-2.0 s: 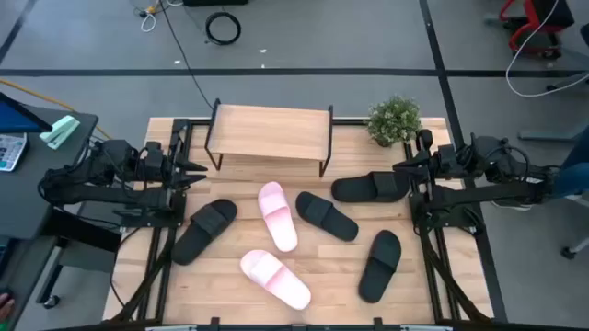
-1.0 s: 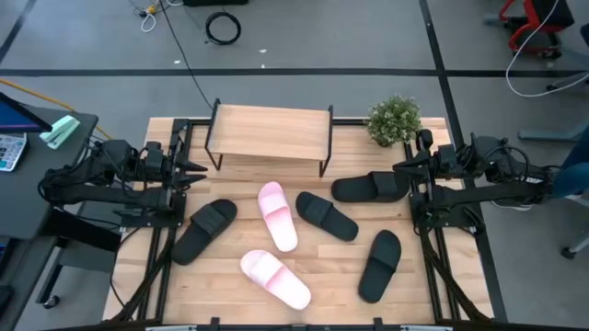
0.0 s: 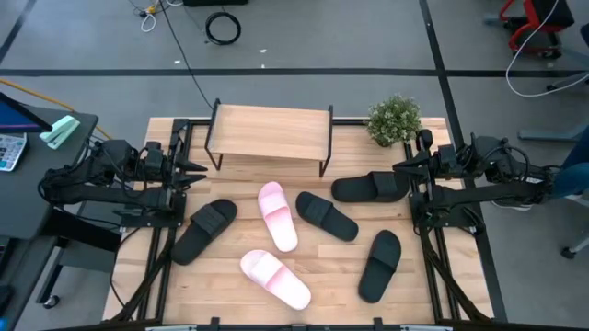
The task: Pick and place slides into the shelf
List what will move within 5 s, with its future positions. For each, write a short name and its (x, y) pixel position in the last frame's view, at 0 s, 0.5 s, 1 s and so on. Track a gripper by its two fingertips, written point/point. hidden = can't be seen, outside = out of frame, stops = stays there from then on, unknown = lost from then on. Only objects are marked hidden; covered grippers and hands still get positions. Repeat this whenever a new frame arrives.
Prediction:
robot's left gripper: (208, 170)/(207, 176) (208, 170)/(207, 176) (208, 170)/(207, 177) (208, 170)/(207, 176) (208, 170)/(207, 176) (208, 170)/(207, 177) (208, 170)/(207, 176) (208, 168)/(207, 175) (205, 159)/(204, 165) (224, 164)/(223, 171) (227, 165)/(227, 172)
robot's right gripper: (390, 169)/(390, 167) (390, 169)/(390, 167) (390, 169)/(390, 167) (390, 169)/(390, 167) (390, 169)/(390, 167) (391, 168)/(390, 166) (397, 159)/(396, 157) (365, 171)/(365, 169) (323, 221)/(323, 220) (296, 219)/(295, 211) (274, 220)/(271, 210)

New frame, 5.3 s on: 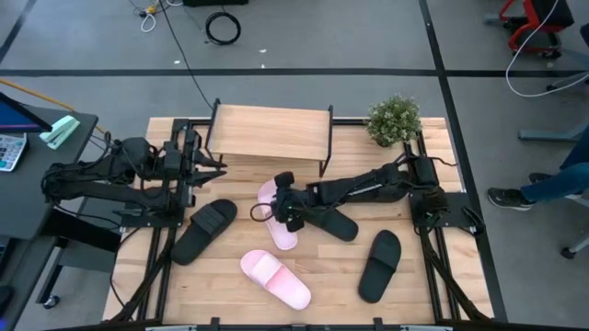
pink slide sandal: (277, 214) (277, 210) (278, 224) (282, 221) (281, 167) (265, 137) (243, 131) (241, 129) (247, 130) stops
robot's left gripper: (228, 166)/(227, 172) (229, 169)/(228, 174) (229, 169)/(228, 174) (237, 184)/(237, 186) (246, 204)/(245, 206) (224, 172)/(223, 175) (227, 174)/(227, 177) (229, 178)/(229, 180) (229, 178)/(229, 180) (229, 166)/(229, 170) (239, 142)/(243, 150)
robot's right gripper: (275, 206)/(273, 196) (274, 195)/(274, 195) (270, 209)/(270, 209) (277, 203)/(277, 202) (285, 149)/(285, 148) (268, 115)/(269, 114) (242, 112)/(243, 110) (246, 112)/(247, 111) (245, 116)/(248, 109) (239, 129)/(242, 120) (291, 181)/(292, 171)

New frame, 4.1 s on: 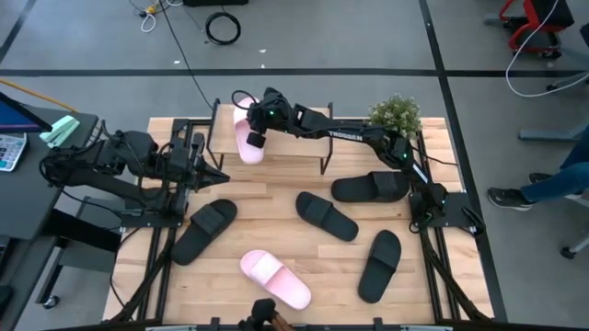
pink slide sandal: (248, 131) (248, 131) (248, 131) (247, 131) (242, 132) (237, 132) (229, 132) (224, 131) stops
robot's left gripper: (229, 178)/(229, 180) (227, 158)/(228, 163) (240, 133)/(245, 141) (237, 113)/(243, 122) (242, 113)/(246, 120) (233, 117)/(233, 117) (222, 114)/(222, 115) (218, 113)/(220, 120) (223, 113)/(225, 124) (223, 144)/(225, 149) (220, 176)/(220, 176)
robot's right gripper: (245, 118)/(248, 110) (240, 136)/(243, 127) (300, 188)/(300, 177) (319, 171)/(322, 159) (323, 171)/(325, 158) (324, 178)/(327, 166) stops

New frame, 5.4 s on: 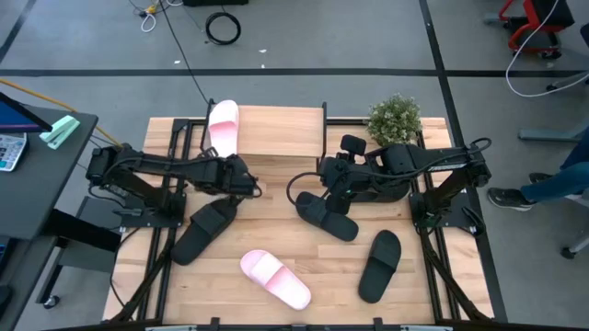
pink slide sandal: (275, 279) (275, 279) (275, 279) (275, 279) (275, 279) (275, 279) (274, 275) (271, 252) (264, 211) (263, 178) (270, 159)
robot's left gripper: (226, 172)/(226, 172) (220, 163)/(220, 163) (238, 203)/(238, 204) (246, 228)/(247, 229) (244, 223)/(244, 224) (246, 218)/(246, 220) (246, 215)/(246, 215) (246, 215)/(246, 215) (245, 215)/(245, 216) (247, 203)/(247, 204) (243, 193)/(243, 193)
robot's right gripper: (324, 179)/(327, 168) (324, 179)/(327, 168) (324, 179)/(327, 168) (310, 242)/(307, 232) (309, 258)/(305, 251) (284, 274)/(276, 263) (276, 272)/(268, 261) (265, 257)/(263, 254) (257, 225)/(257, 224) (274, 143)/(274, 143) (292, 107)/(292, 107)

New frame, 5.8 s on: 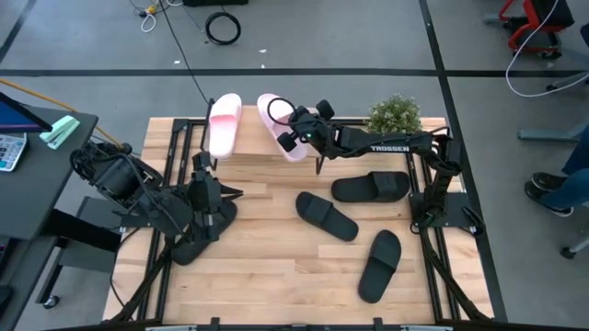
pink slide sandal: (283, 128) (286, 131) (287, 133) (289, 135) (289, 135) (289, 135) (288, 134) (284, 134) (273, 131) (263, 129) (241, 126)
robot's left gripper: (242, 192)/(242, 194) (242, 192)/(242, 194) (243, 177)/(244, 180) (256, 137)/(260, 148) (284, 123)/(286, 133) (282, 113)/(285, 122) (279, 116)/(281, 124) (276, 120)/(277, 122) (255, 118)/(256, 119) (250, 109)/(250, 109) (233, 107)/(234, 108)
robot's right gripper: (292, 115)/(292, 114) (293, 117)/(296, 114) (287, 128)/(290, 123) (297, 144)/(300, 139) (325, 169)/(328, 164) (327, 171)/(329, 165) (348, 175)/(350, 169) (367, 178)/(370, 172) (375, 176)/(379, 172) stops

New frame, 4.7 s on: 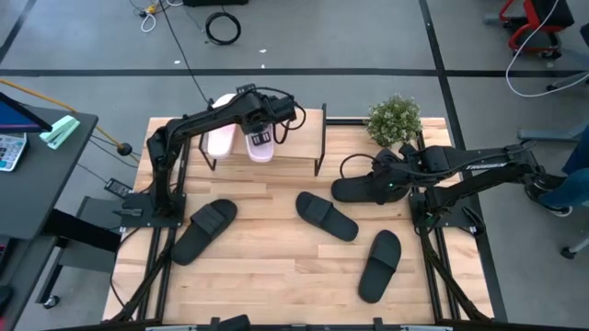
pink slide sandal: (259, 128) (228, 128) (239, 138) (251, 137) (253, 129) (250, 127) (250, 128) (252, 130) (253, 126) (252, 120) (253, 121)
robot's left gripper: (251, 112)/(251, 112) (223, 109)/(223, 109) (230, 124)/(230, 125) (247, 114)/(247, 114) (248, 110)/(249, 111) (244, 108)/(244, 108) (242, 106)/(246, 111) (246, 107)/(252, 117) (245, 104)/(251, 113) (236, 104)/(242, 113) (250, 117)/(254, 125)
robot's right gripper: (376, 176)/(379, 171) (371, 178)/(375, 173) (366, 178)/(369, 173) (362, 175)/(366, 171) (363, 175)/(366, 171) (363, 175)/(366, 171) (361, 175)/(364, 171) (360, 175)/(363, 171) (360, 176)/(363, 171) (360, 177)/(363, 173) (347, 177)/(350, 173)

